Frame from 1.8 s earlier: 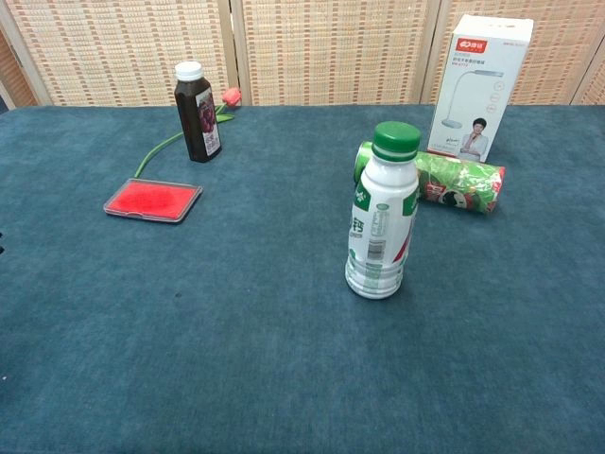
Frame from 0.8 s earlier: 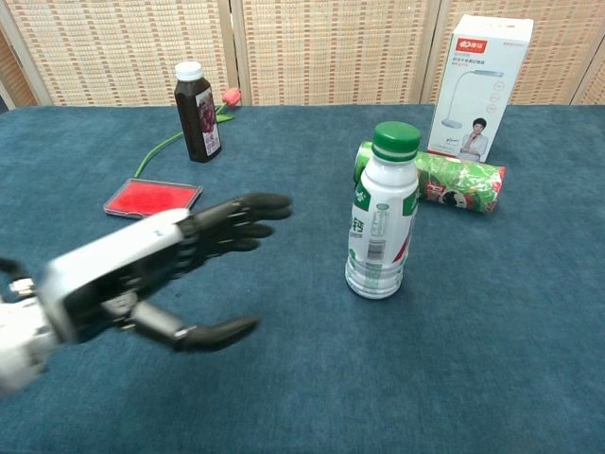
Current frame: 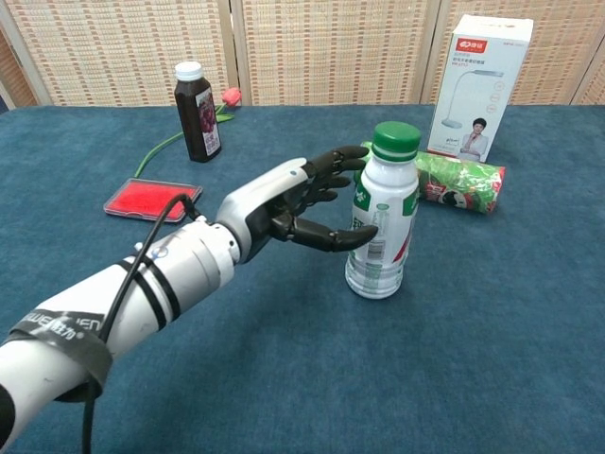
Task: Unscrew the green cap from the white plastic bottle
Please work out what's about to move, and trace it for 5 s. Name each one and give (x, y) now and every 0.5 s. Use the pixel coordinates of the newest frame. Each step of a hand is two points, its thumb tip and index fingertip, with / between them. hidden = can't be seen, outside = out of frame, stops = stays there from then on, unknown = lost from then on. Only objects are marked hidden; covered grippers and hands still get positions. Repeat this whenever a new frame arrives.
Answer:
white plastic bottle: (382, 220) (382, 220) (385, 227) (387, 233) (386, 234) (383, 234) (387, 235) (389, 236) (389, 234) (388, 232) (386, 229)
green bottle cap: (396, 138) (396, 138) (405, 144) (412, 154) (411, 153) (406, 150) (413, 152) (416, 153) (417, 155) (414, 152) (411, 149)
left robot hand: (376, 230)/(368, 150) (403, 231)/(386, 159) (417, 229)/(395, 171) (423, 237)/(399, 183) (424, 238)/(398, 188) (422, 237)/(396, 191) (425, 242)/(401, 193) (430, 246)/(405, 194) (434, 247)/(408, 192) stops
right robot hand: outside outside outside (597, 137)/(510, 25) (533, 141)/(448, 68) (499, 162)/(429, 120) (490, 172)/(427, 136) (480, 176)/(422, 139) (456, 189)/(396, 151) (446, 181)/(377, 134) (455, 169)/(379, 114)

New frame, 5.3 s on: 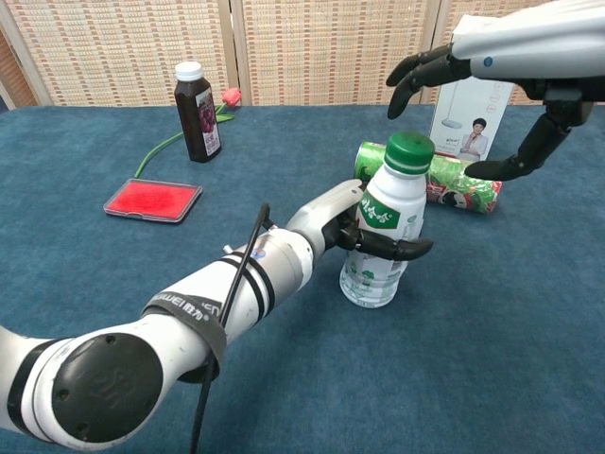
white plastic bottle: (385, 229) (385, 229) (382, 227) (384, 229) (384, 231) (385, 232) (386, 231) (380, 226) (364, 220) (369, 220) (370, 219)
green bottle cap: (410, 149) (409, 149) (406, 146) (409, 148) (410, 151) (412, 152) (417, 167) (436, 199) (466, 220) (461, 223) (461, 223)
left robot hand: (432, 243)/(406, 188) (430, 244)/(406, 188) (427, 243)/(403, 187) (429, 247)/(405, 189) (428, 248)/(405, 190) (430, 249)/(406, 191) (430, 250)/(406, 192) (424, 246)/(399, 190) (407, 237)/(381, 184) (402, 251)/(382, 196) (403, 247)/(383, 188)
right robot hand: (466, 171)/(391, 117) (464, 186)/(389, 132) (451, 173)/(375, 117) (433, 173)/(368, 127) (430, 170)/(380, 136) (426, 168)/(387, 143) (422, 158)/(401, 138) (448, 137)/(430, 107) (518, 124)/(445, 48) (555, 126)/(475, 41) (563, 126)/(481, 40)

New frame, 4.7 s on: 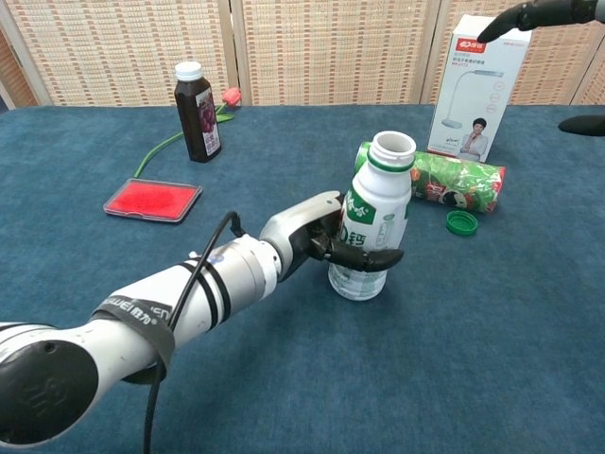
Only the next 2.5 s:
white plastic bottle: (372, 219) (368, 219) (361, 216) (328, 211) (271, 232) (207, 298)
left robot hand: (402, 253)/(383, 198) (404, 242)/(383, 182) (383, 232)/(363, 158) (294, 213)/(304, 128) (214, 210)/(240, 114) (137, 240)/(175, 136)
right robot hand: (560, 126)/(478, 41) (565, 126)/(483, 39) (574, 118)/(492, 29) outside outside outside

